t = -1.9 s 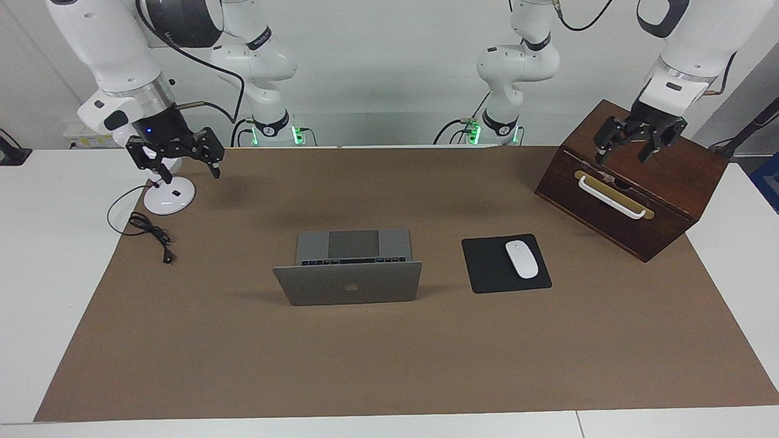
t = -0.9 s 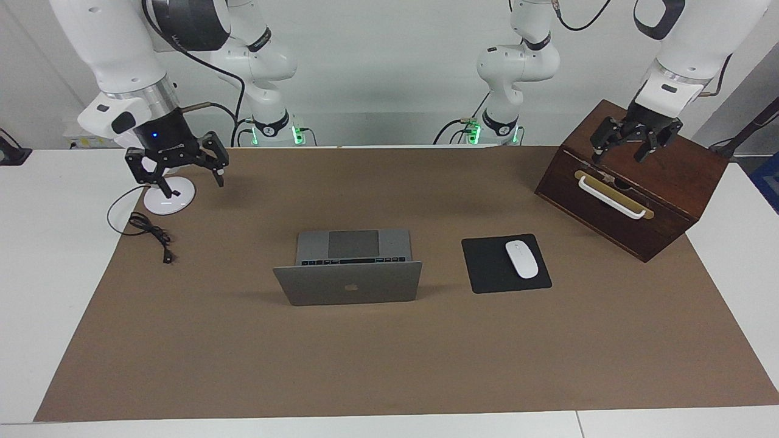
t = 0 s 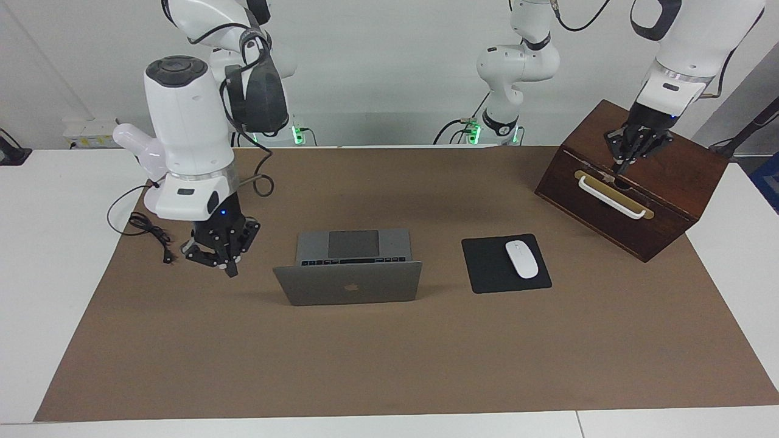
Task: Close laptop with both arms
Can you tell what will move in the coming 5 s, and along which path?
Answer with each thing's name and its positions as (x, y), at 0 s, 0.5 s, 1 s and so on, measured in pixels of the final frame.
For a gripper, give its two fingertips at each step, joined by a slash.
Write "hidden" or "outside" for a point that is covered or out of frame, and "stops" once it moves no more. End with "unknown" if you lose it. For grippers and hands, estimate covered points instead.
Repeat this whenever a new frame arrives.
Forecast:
robot's left gripper: (618, 170)/(619, 170) (589, 182)/(590, 182) (521, 201)/(521, 201) (459, 214)/(459, 214) (424, 231)/(424, 231) (411, 226)/(411, 226) (405, 233)/(405, 233) (403, 240)/(404, 240) stops
robot's right gripper: (228, 274)/(231, 273) (239, 297)/(240, 297) (270, 308)/(270, 308) (290, 308)/(291, 308) (301, 308)/(301, 308) (311, 293)/(311, 293) (312, 284)/(312, 284) (316, 278)/(316, 278) (316, 278)/(317, 278) (319, 271)/(320, 270) (321, 263)/(322, 263)

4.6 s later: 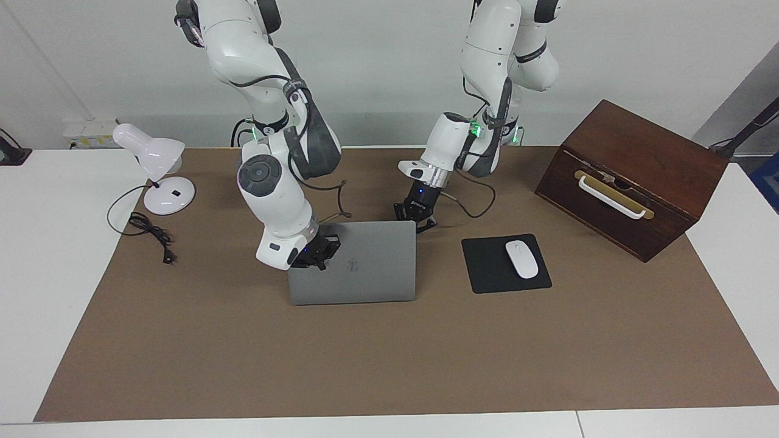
robot's right gripper: (321, 268)/(321, 268) (321, 261)/(321, 261) (320, 254)/(320, 254) (318, 250)/(319, 250) (319, 248)/(319, 248) (319, 247)/(319, 247) (335, 246)/(335, 246) (347, 244)/(347, 244) (347, 240)/(348, 240) (323, 227)/(323, 227) (274, 205)/(294, 202)

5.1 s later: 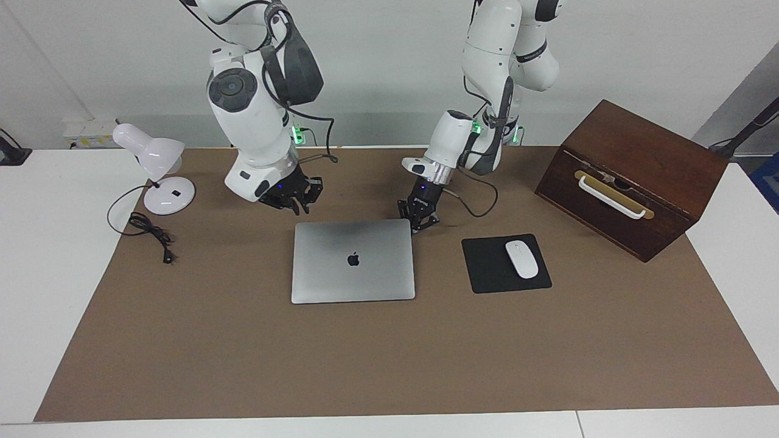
robot's left gripper: (407, 240)/(407, 240) (409, 237)/(409, 237) (418, 226)/(418, 226) (436, 208)/(436, 208) (473, 194)/(473, 195) (525, 178)/(525, 178) (557, 164)/(565, 167) (561, 155)/(600, 162) (592, 150)/(632, 154) (591, 148)/(632, 151) (608, 145)/(649, 146)
robot's right gripper: (268, 202)/(291, 199) (230, 189)/(272, 183) (221, 182)/(262, 177) (217, 184)/(260, 179) (215, 181)/(257, 177) (211, 181)/(254, 177) (205, 181)/(247, 178) (200, 181)/(242, 178) stops

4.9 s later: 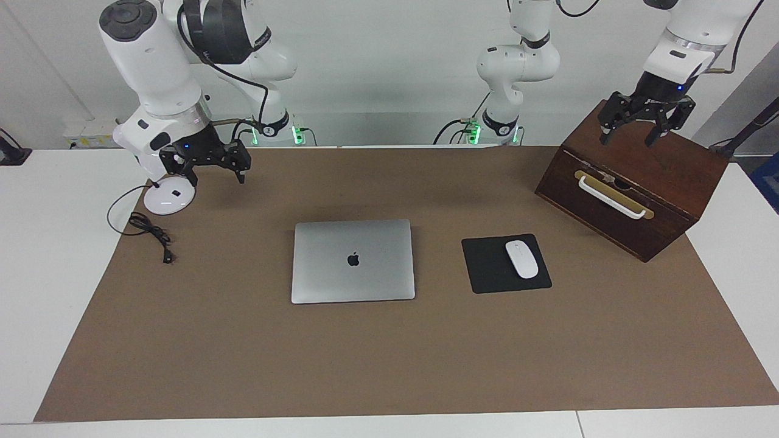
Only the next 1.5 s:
robot's left gripper: (606, 141)/(648, 143) (599, 159)/(638, 158) stops

